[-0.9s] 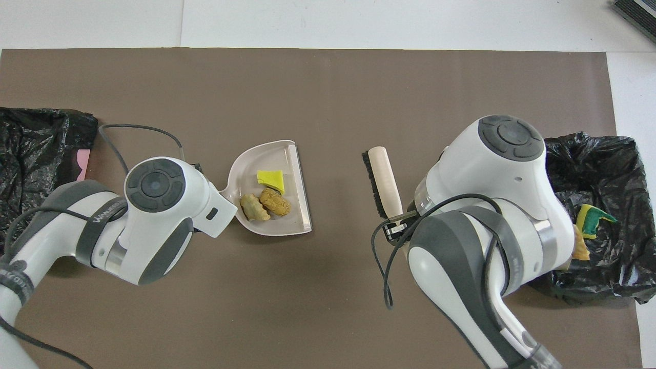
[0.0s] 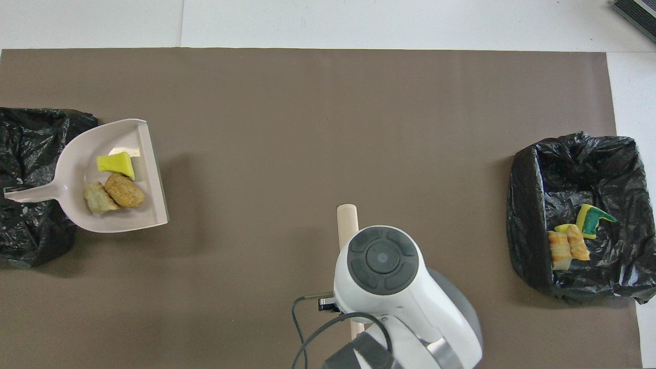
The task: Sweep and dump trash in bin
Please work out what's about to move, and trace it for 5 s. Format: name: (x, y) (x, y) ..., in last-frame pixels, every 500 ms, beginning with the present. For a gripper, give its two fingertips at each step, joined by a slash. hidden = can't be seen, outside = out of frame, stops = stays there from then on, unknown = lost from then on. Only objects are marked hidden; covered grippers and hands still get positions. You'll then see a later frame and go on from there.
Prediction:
beige dustpan: (104, 177) (12, 172) (0, 174) hidden hidden hidden (15, 176) (74, 153) (166, 142) (249, 133) (288, 136)
beige hand brush: (353, 270) (309, 298) (305, 302) stops
yellow sponge piece: (117, 164) (12, 159) hidden hidden hidden (0, 178) hidden hidden hidden hidden hidden
golden brown nugget: (124, 191) (18, 189) hidden hidden (26, 183) (28, 181) hidden hidden hidden (28, 181) (28, 181)
pale pastry piece: (99, 199) (0, 198) hidden hidden (9, 198) (11, 197) (11, 197) (11, 197) hidden (11, 197) (11, 197)
robot's left gripper: (25, 204)/(22, 189) outside outside outside outside outside outside (6, 198)/outside (143, 191)/(130, 184) (243, 186)/(229, 183) (290, 184)/(277, 183)
robot's right gripper: (362, 304)/(350, 305) (319, 328)/(308, 329) (315, 329)/(302, 330) (318, 320)/(280, 322) (354, 295)/(307, 297) (410, 246)/(361, 252) (482, 206)/(435, 217) (561, 181)/(511, 193) (640, 173)/(583, 177) (633, 164)/(577, 166) (628, 164)/(574, 165)

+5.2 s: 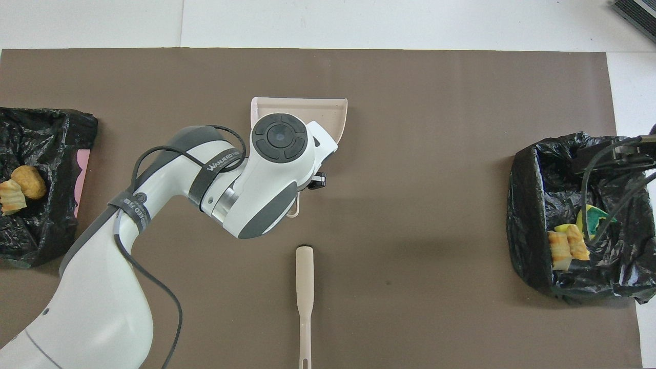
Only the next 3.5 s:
robot's left gripper: (300, 184)/(287, 184) (311, 183)/(299, 182) (319, 182)/(290, 181) (295, 169)/(254, 167) (205, 173)/(156, 166) (115, 185)/(58, 177) (48, 186)/outside (51, 184)/outside

